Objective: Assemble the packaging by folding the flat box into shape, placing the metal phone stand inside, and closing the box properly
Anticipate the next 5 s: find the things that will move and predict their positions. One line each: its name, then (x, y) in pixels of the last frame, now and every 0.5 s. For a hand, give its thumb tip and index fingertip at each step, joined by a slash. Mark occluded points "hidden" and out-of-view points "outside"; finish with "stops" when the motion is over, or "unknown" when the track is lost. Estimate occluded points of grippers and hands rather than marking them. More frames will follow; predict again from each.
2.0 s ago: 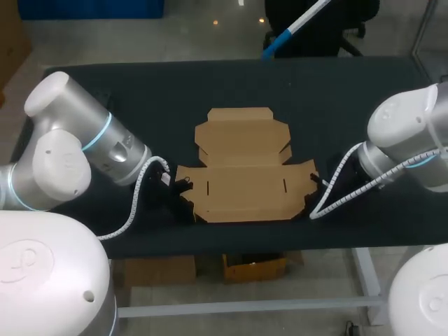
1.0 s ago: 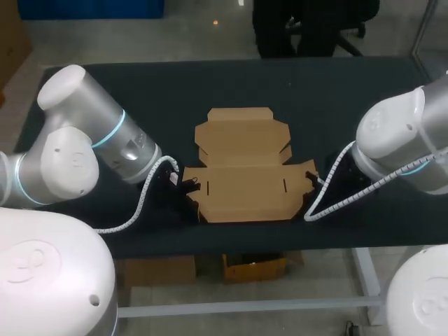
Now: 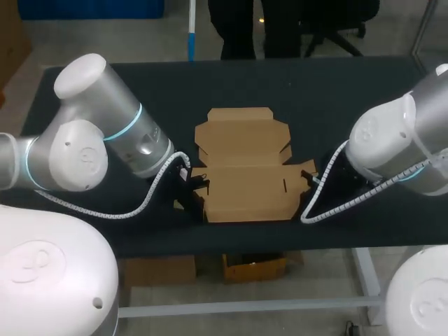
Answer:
human hand on the left: outside outside outside outside outside outside (201, 3)/(196, 10) outside (238, 3)/(234, 10) outside outside
human hand on the right: outside outside outside outside outside outside outside (327, 2)/(328, 6) outside outside (336, 2)/(338, 7)
robot's left gripper: (199, 210) (203, 209) (205, 211) (209, 211) (211, 212) (214, 213) (216, 217) (217, 219) (216, 219) (215, 214) (203, 210)
robot's right gripper: (304, 209) (303, 208) (300, 208) (298, 208) (294, 209) (291, 211) (289, 214) (289, 216) (289, 217) (297, 216) (315, 212)

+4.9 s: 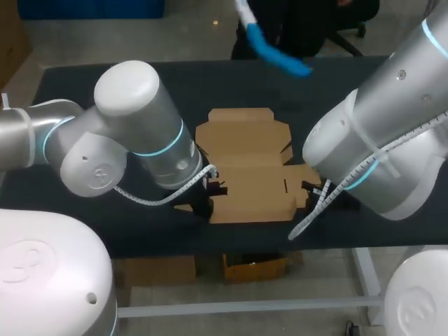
flat brown cardboard box: (247, 171) (248, 170) (248, 170) (248, 170) (248, 170) (245, 167) (229, 152) (216, 139) stops
human hand on the left: outside (201, 21)/(186, 28) (195, 33)/(180, 40) (192, 55)/(176, 62) (214, 85)/(201, 91) (235, 99)/(226, 106) (254, 51)/(252, 68) (276, 10)/(280, 30) (298, 1)/(300, 7) outside outside
human hand on the right: (338, 1)/(340, 6) (325, 6)/(327, 11) (316, 6)/(318, 12) (312, 4)/(314, 9) (314, 2)/(318, 5) (316, 0)/(322, 2) (323, 2)/(322, 8) (328, 3)/(322, 12) outside outside outside
robot's left gripper: (206, 211) (190, 207) (182, 204) (174, 204) (171, 202) (165, 199) (155, 194) (153, 197) (155, 191) (155, 187) (156, 183)
robot's right gripper: (311, 213) (333, 210) (352, 212) (366, 215) (373, 214) (376, 215) (380, 208) (378, 209) (377, 200) (376, 197) (376, 193)

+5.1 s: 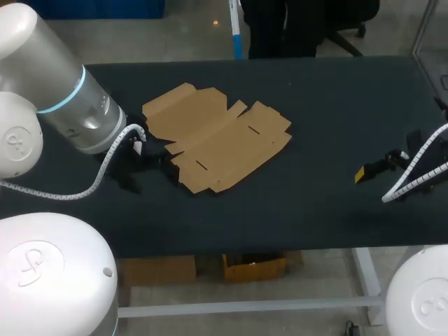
robot's left gripper: (155, 182) (153, 172) (151, 163) (151, 157) (153, 153) (155, 154) (162, 169) (163, 174) (165, 175) (170, 176) (169, 174)
robot's right gripper: (375, 188) (374, 165) (372, 147) (361, 130) (351, 125) (350, 124) (347, 126) (348, 132) stops

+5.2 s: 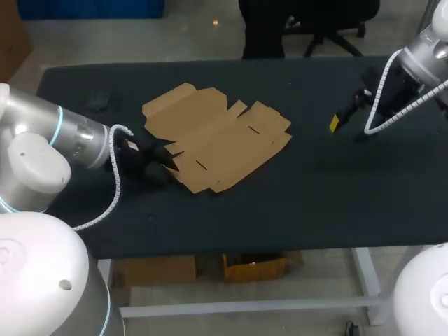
flat brown cardboard box: (216, 139) (216, 139) (216, 139) (216, 139) (221, 143) (234, 149) (238, 151) stops
robot's left gripper: (169, 174) (169, 174) (172, 170) (172, 169) (173, 169) (177, 168) (180, 166) (173, 163) (169, 162) (160, 148) (147, 138)
robot's right gripper: (349, 133) (349, 133) (350, 133) (351, 134) (352, 134) (352, 134) (352, 134) (352, 133) (351, 133) (341, 129) (331, 131)

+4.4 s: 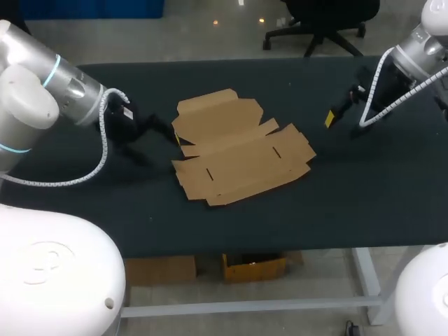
flat brown cardboard box: (240, 151) (240, 151) (240, 151) (240, 151) (240, 151) (240, 151) (241, 150) (244, 157) (246, 161) (248, 163) (250, 165)
robot's left gripper: (162, 151) (150, 140) (141, 135) (140, 136) (139, 137) (138, 136) (137, 137) (138, 139) (140, 141) (143, 143) (146, 143)
robot's right gripper: (343, 129) (334, 131) (320, 129) (312, 131) (306, 135) (303, 138) (303, 138) (312, 147) (316, 157) (320, 162) (322, 164)

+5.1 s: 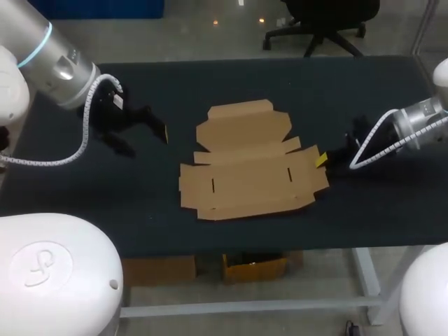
flat brown cardboard box: (251, 165) (249, 169) (248, 171) (247, 171) stops
robot's left gripper: (146, 144) (146, 144) (146, 145) (146, 146) (146, 146) (145, 147) (146, 146) (147, 144) (152, 144) (155, 143) (160, 141)
robot's right gripper: (322, 165) (321, 170) (320, 176) (319, 173) (318, 174) (317, 176) (328, 171) (342, 155) (348, 138) (346, 134) (342, 135)

